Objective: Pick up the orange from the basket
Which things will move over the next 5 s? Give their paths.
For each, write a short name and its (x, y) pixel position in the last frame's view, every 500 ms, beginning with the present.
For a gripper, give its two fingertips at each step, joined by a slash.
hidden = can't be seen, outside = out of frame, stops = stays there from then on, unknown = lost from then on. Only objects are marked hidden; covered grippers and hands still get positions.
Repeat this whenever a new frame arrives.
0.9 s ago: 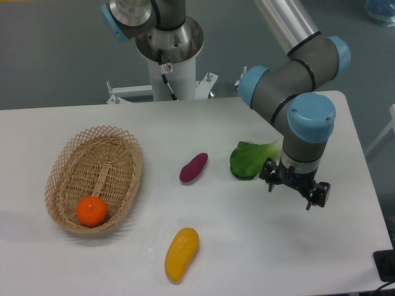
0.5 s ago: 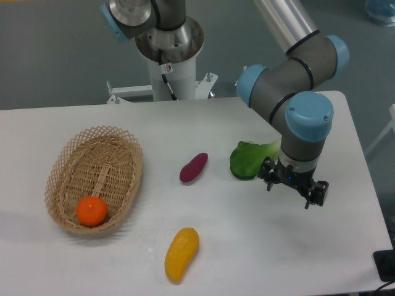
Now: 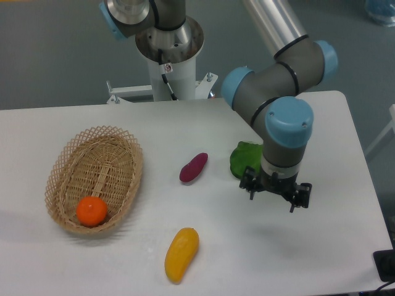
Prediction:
orange: (92, 212) (92, 212) (92, 212) (92, 212) (92, 212) (92, 212) (92, 212) (92, 210) (92, 206) (116, 204) (174, 196)
gripper: (290, 208)/(254, 196) (250, 217)/(213, 214) (175, 216)/(139, 210) (125, 212)/(88, 207) (111, 206)/(75, 202) (111, 209)/(76, 205) (108, 213)/(73, 210) (103, 213)/(79, 212) (93, 210)/(82, 210) (115, 203)/(103, 203) (187, 200)/(177, 199)

